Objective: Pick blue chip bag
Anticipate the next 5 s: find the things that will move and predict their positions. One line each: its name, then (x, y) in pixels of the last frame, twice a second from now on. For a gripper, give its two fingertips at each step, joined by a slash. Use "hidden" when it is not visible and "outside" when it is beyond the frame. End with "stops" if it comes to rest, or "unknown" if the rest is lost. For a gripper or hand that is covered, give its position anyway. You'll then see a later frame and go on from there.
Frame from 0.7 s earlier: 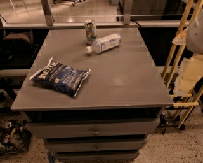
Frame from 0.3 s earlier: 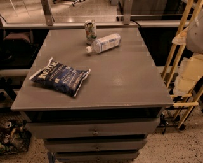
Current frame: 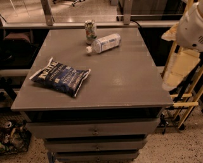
robot gripper with yellow fingers: (167, 88)/(163, 37) (135, 78)/(133, 29) (114, 74)/(112, 28) (101, 74)/(99, 30) (89, 74)/(86, 36) (76, 75)/(72, 45) (70, 78)/(65, 53) (71, 79)/(66, 54) (70, 80)/(66, 57) (69, 81)/(66, 61) (67, 80)/(66, 67)

